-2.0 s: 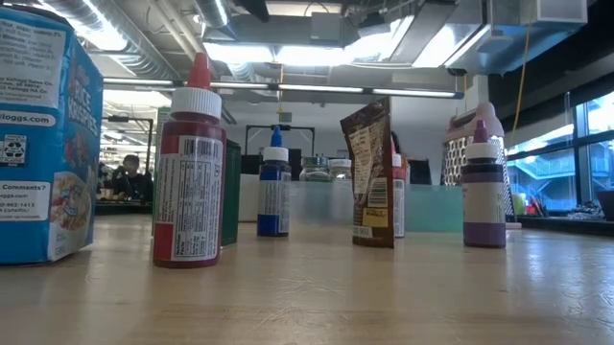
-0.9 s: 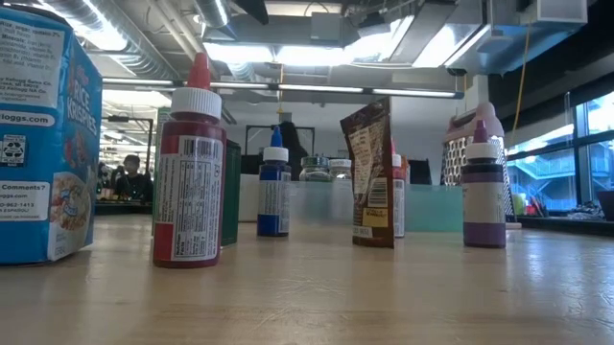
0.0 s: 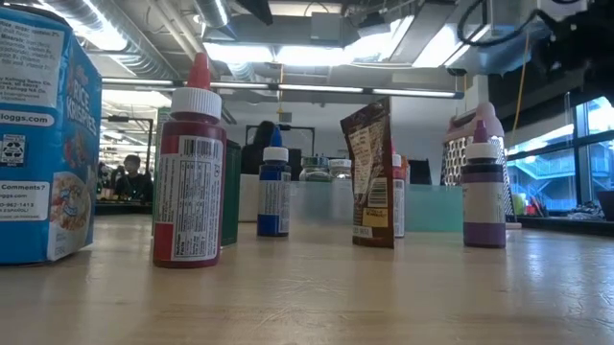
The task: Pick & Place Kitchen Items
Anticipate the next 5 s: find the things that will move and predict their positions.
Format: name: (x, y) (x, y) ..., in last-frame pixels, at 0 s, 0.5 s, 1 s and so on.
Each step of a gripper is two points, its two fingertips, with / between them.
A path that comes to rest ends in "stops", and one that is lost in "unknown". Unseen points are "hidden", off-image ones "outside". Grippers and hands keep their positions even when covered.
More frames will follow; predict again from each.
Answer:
robot's left gripper: (269, 24)/(261, 9) (269, 22)/(263, 5) (269, 15)/outside (267, 8)/outside outside outside outside outside outside outside outside

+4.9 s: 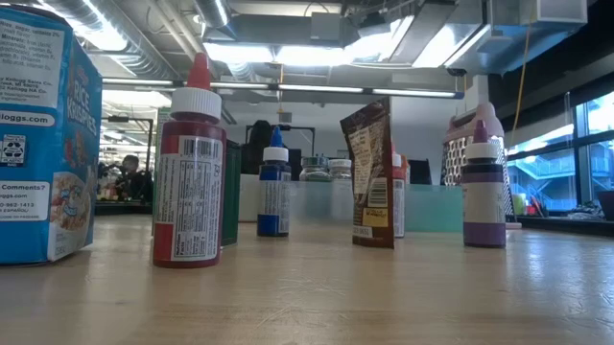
robot's right gripper: outside outside outside outside outside outside outside outside outside outside (343, 18)/(347, 36)

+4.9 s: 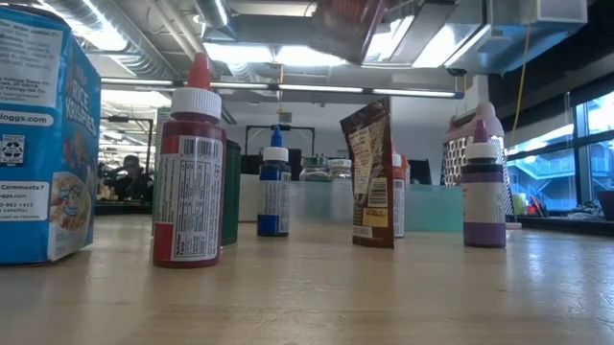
red food packet: (346, 23) (328, 80) (322, 133) (326, 154) (327, 170) (326, 172) hidden hidden hidden hidden hidden
robot's right gripper: outside/(353, 16) (328, 68)/(331, 75) (322, 120)/(328, 125) (329, 144)/(330, 147) (327, 156)/(327, 158) (326, 160)/(325, 162) (332, 180)/(329, 182) (329, 181)/(327, 180) (327, 181)/(326, 180) (327, 154)/(327, 150) (331, 72)/(334, 80)

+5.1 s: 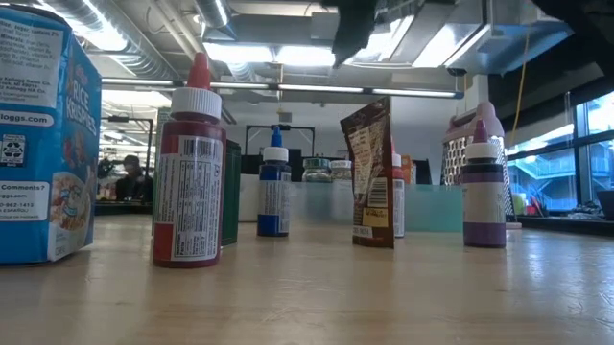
robot's left gripper: outside outside (268, 28)/(257, 10) (282, 86)/(271, 71) (284, 134)/(275, 125) (285, 152)/(276, 149) (283, 153)/(273, 148) (286, 151)/(278, 147) (287, 151)/(279, 146) (283, 150)/(274, 143) (286, 156)/(276, 150)
robot's right gripper: (332, 53)/(333, 66) outside outside outside outside outside outside outside outside stops

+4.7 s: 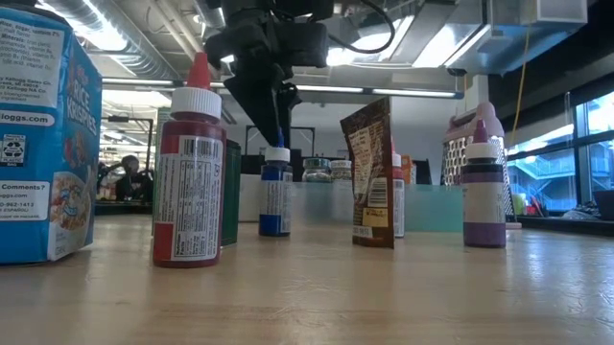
blue squeeze bottle: (276, 190) (276, 190) (276, 190) (276, 190) (273, 184) (254, 101) (247, 110) (243, 142) (239, 168) (239, 179) (238, 181)
robot's left gripper: (284, 151)/(274, 144) (286, 161)/(276, 155) (282, 163)/(272, 157) (281, 162)/(275, 159) (277, 155)/(272, 151) (264, 78)/(262, 72) (240, 84)/(240, 81) (235, 122)/(239, 120) (235, 157)/(239, 156) (239, 162)/(243, 162) (240, 161)/(244, 161)

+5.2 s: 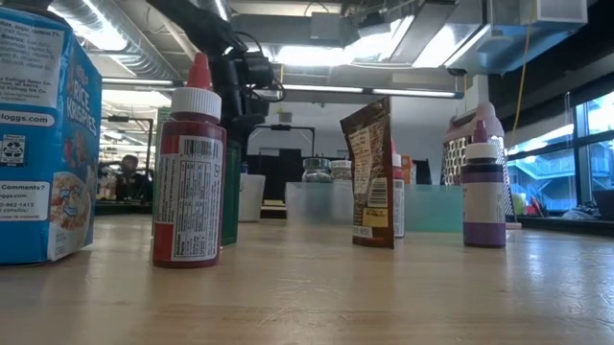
robot's left gripper: (237, 161)/(241, 162) (238, 162)/(244, 162) (234, 174)/(240, 174) (232, 174)/(241, 174) (237, 172)/(246, 173) (242, 143)/(256, 141) (244, 78)/(256, 64) (205, 51)/(231, 29) (161, 38)/(199, 14) (142, 77)/(183, 68) (168, 85)/(199, 75)

